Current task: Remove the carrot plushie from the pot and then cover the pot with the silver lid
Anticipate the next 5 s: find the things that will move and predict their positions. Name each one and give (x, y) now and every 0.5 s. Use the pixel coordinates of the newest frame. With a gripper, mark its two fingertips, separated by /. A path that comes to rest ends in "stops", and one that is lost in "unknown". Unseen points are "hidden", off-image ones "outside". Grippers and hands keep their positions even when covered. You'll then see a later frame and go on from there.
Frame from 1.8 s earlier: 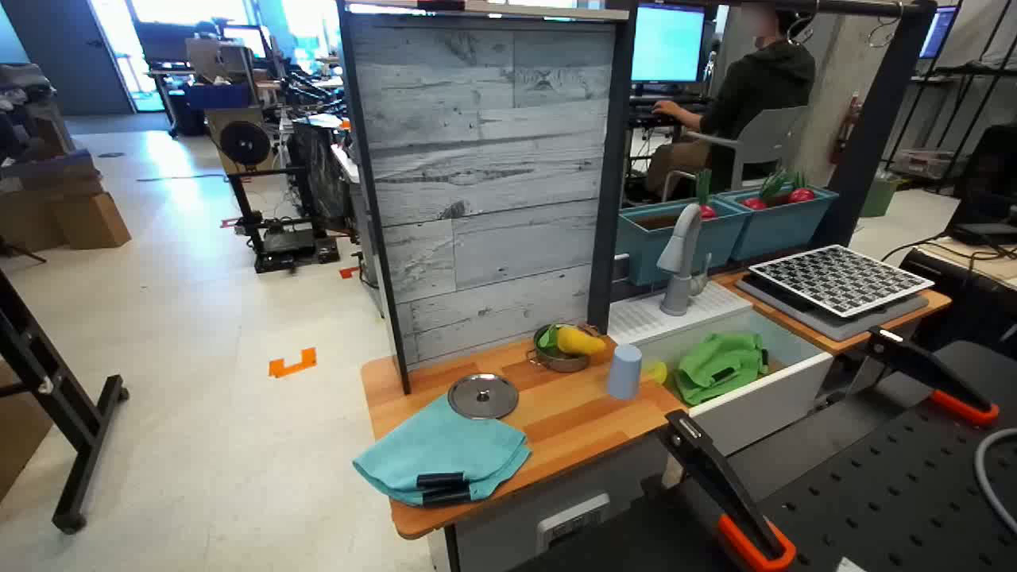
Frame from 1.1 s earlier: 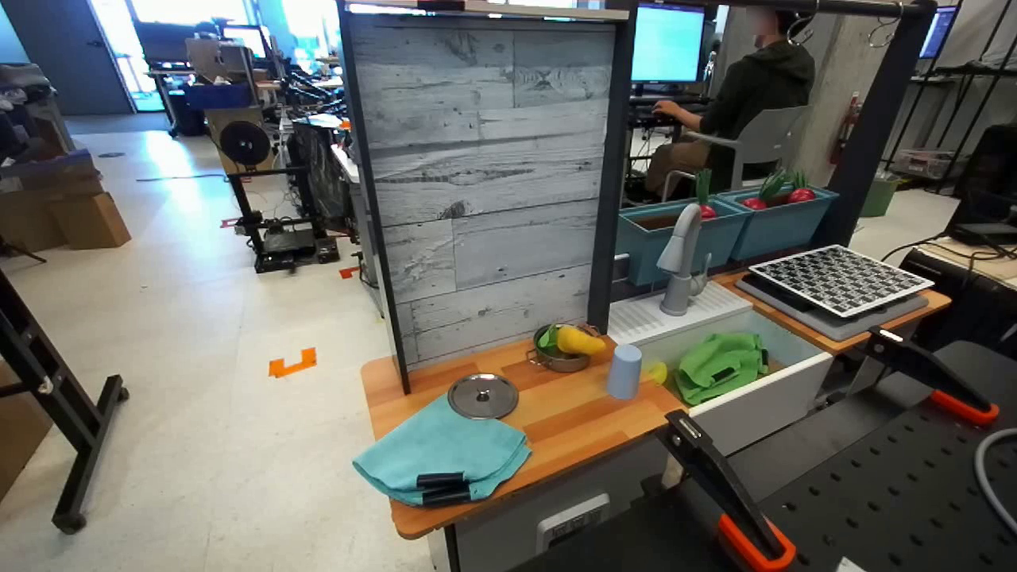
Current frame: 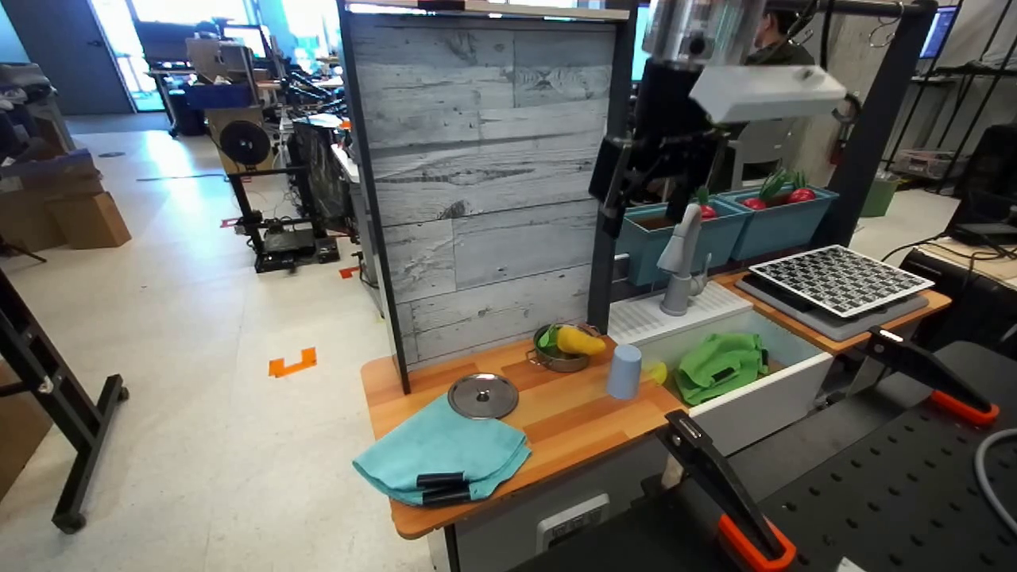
carrot plushie: (574, 340) (574, 340) (573, 339) (573, 338) (572, 337) (572, 330) (563, 345) (552, 369) (554, 385) (574, 389) (585, 403)
gripper: (670, 221)/(613, 235) (633, 291)/(582, 309) (624, 321)/(576, 339) (615, 340)/(580, 353) (595, 341)/(587, 344) (592, 335)/(588, 336) (599, 344)/(595, 346) (571, 375)/(567, 378) (576, 391)/(572, 394) (603, 391)/(594, 399) (615, 374)/(581, 402)

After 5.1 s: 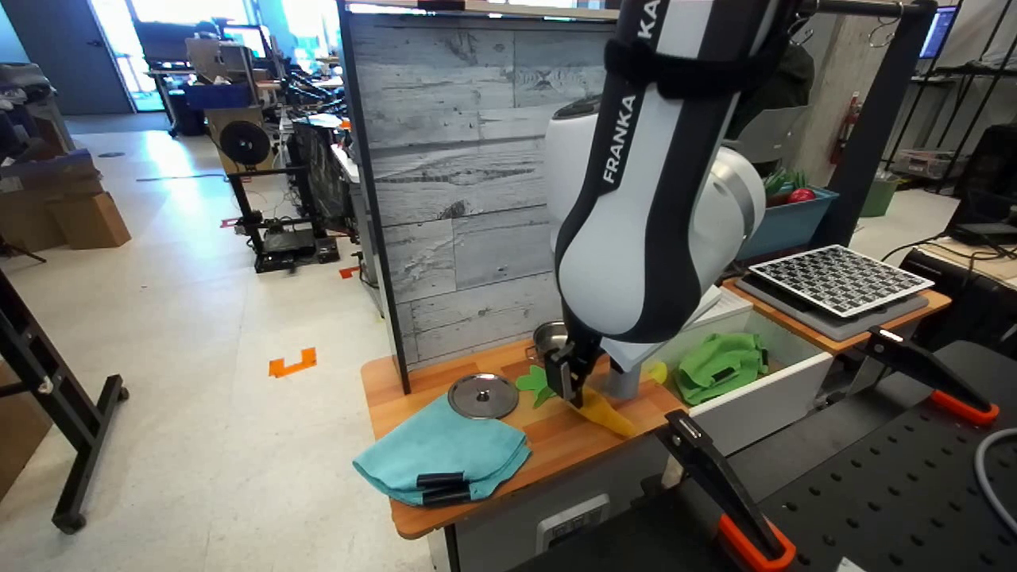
silver lid: (483, 396) (483, 396) (483, 396) (483, 396) (483, 396) (483, 396) (483, 395) (484, 394) (484, 393) (495, 381) (512, 362)
gripper: (615, 371)/(578, 401) (596, 350)/(550, 385) (548, 349)/(500, 383) (537, 343)/(490, 373) (533, 361)/(487, 391) (526, 371)/(482, 403) (513, 369)/(469, 401) (501, 384)/(480, 399) (495, 386)/(485, 393) (501, 377)/(492, 384) (521, 354)/(511, 360)

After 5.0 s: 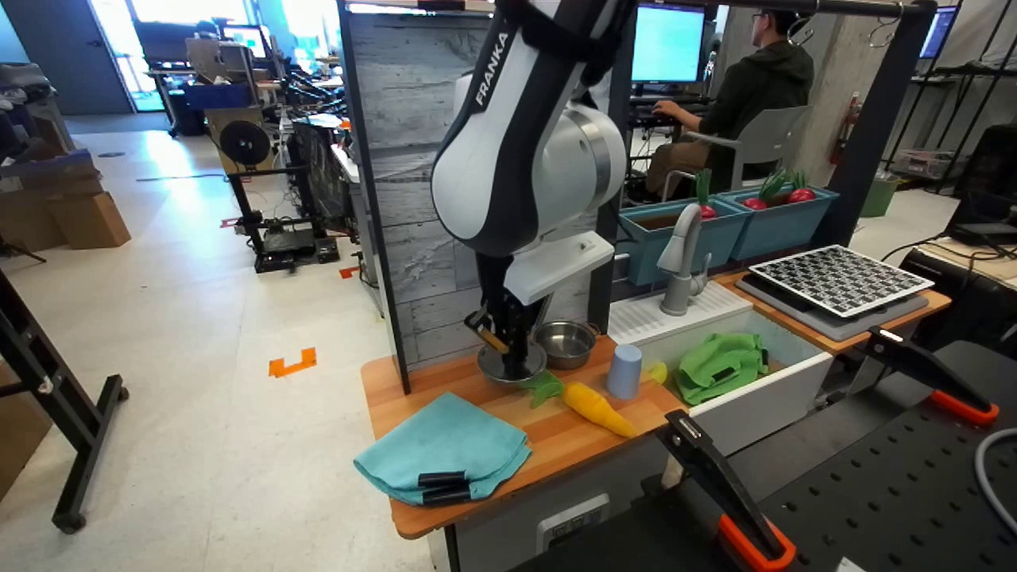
silver lid: (512, 362) (541, 341) (562, 332) (567, 338) (566, 340) (564, 340) stops
gripper: (521, 354)/(511, 360) (551, 329)/(542, 334) (576, 327)/(566, 331) (579, 334)/(569, 338) (578, 337)/(568, 341) (575, 338)/(565, 341) (574, 338)/(563, 341) (566, 335)/(555, 337) (575, 330)/(545, 336) (586, 324)/(535, 333) (589, 313)/(538, 323)

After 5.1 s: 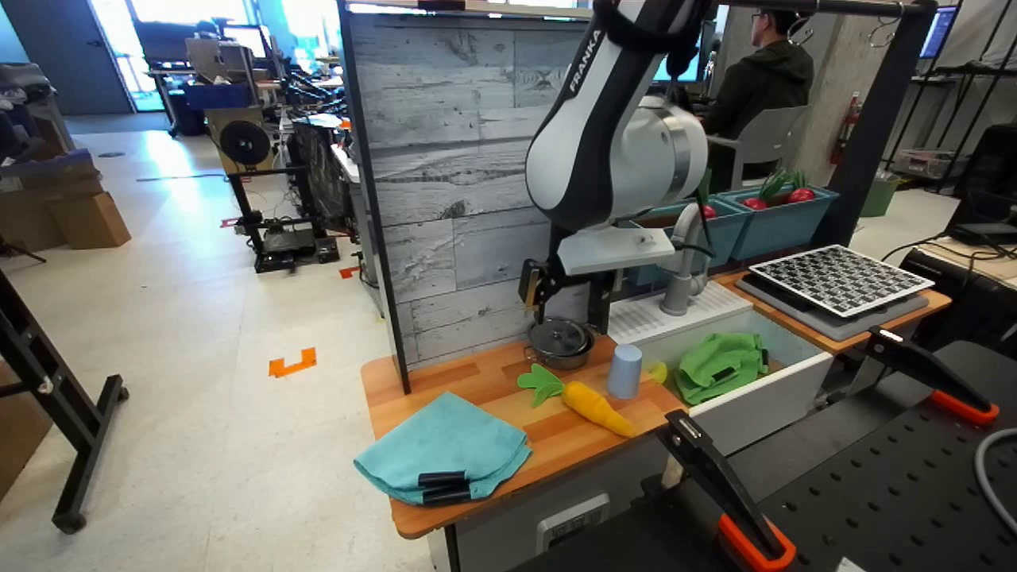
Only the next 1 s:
gripper: (593, 310)/(542, 321) (622, 300)/(571, 317) (632, 296)/(580, 314)

